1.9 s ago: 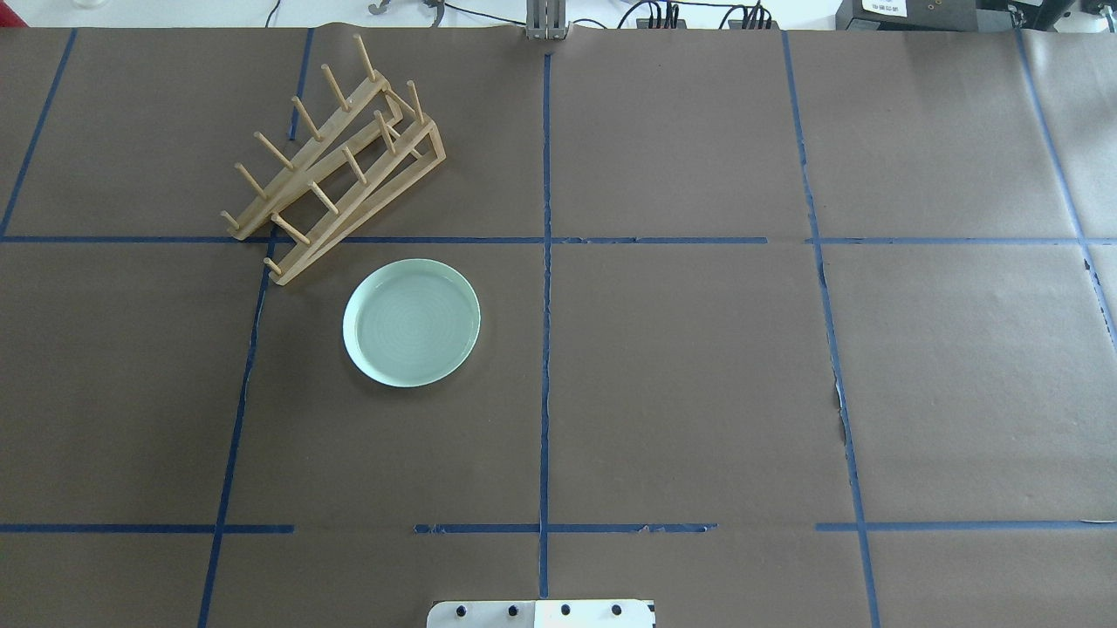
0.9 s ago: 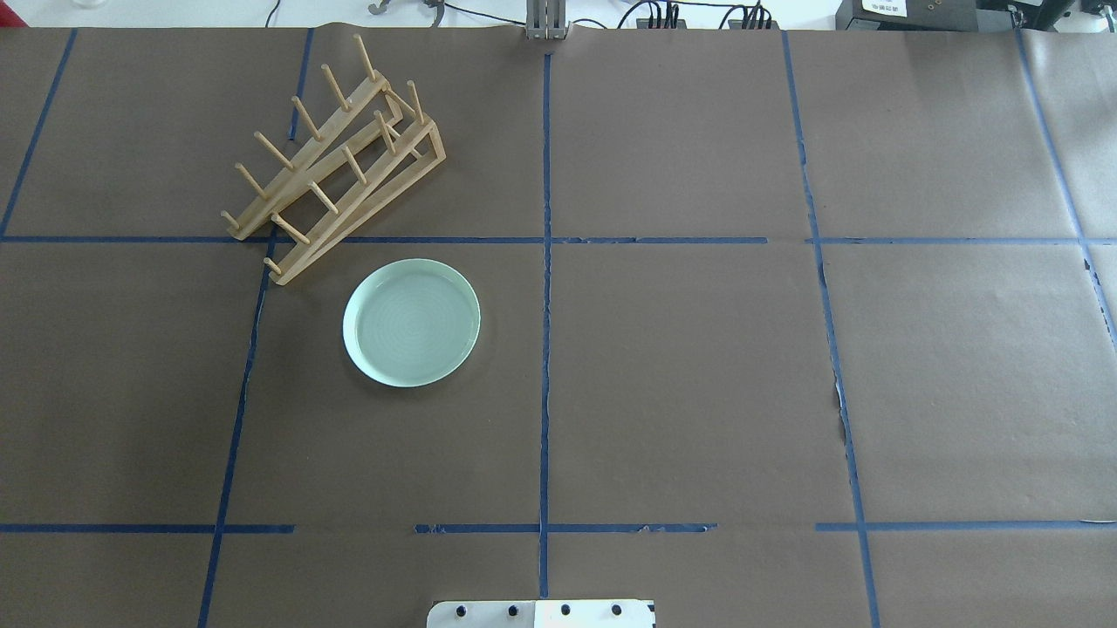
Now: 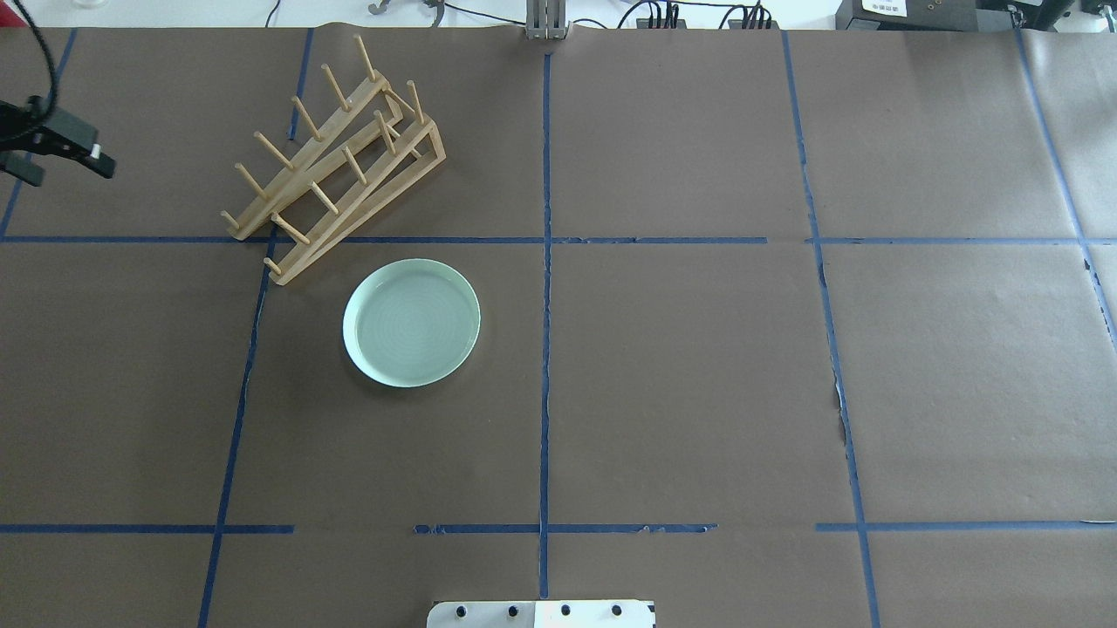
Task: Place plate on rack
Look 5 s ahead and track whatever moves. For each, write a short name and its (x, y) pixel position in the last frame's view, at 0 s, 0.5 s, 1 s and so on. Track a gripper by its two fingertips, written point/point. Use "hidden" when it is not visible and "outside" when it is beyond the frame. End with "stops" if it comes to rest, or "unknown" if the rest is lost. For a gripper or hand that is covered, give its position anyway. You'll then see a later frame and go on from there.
pale green plate: (412, 323) (412, 323) (412, 323) (412, 323) (412, 323) (412, 323) (412, 319) (419, 247) (413, 143) (388, 39) (365, 10)
robot's left gripper: (43, 179)/(109, 173) (300, 264)/(370, 245) (422, 333)/(487, 325) (447, 324)/(503, 323) (449, 315)/(502, 316) (455, 321)/(493, 322) (472, 324)/(480, 324) (479, 253)/(481, 253) (457, 73)/(459, 71) outside outside

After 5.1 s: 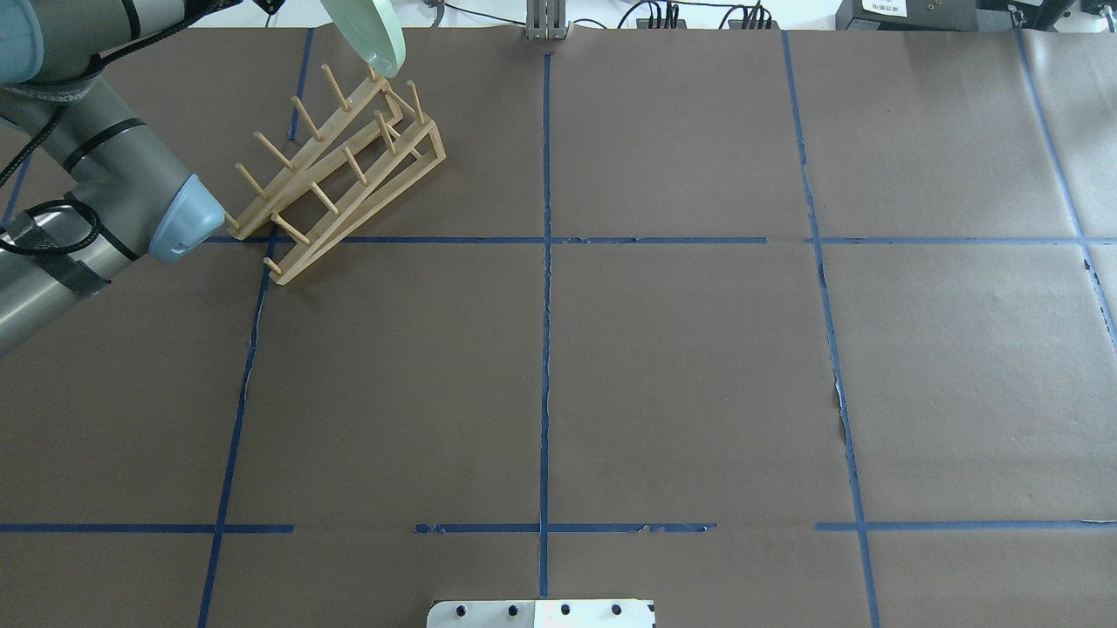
pale green plate: (360, 7) (345, 20) (352, 29) (363, 52) (370, 67) stops
robot's left gripper: outside outside outside outside (357, 13)/(358, 11) (363, 26)/(363, 22) (347, 38)/outside (217, 47)/outside outside/(5, 116) outside outside

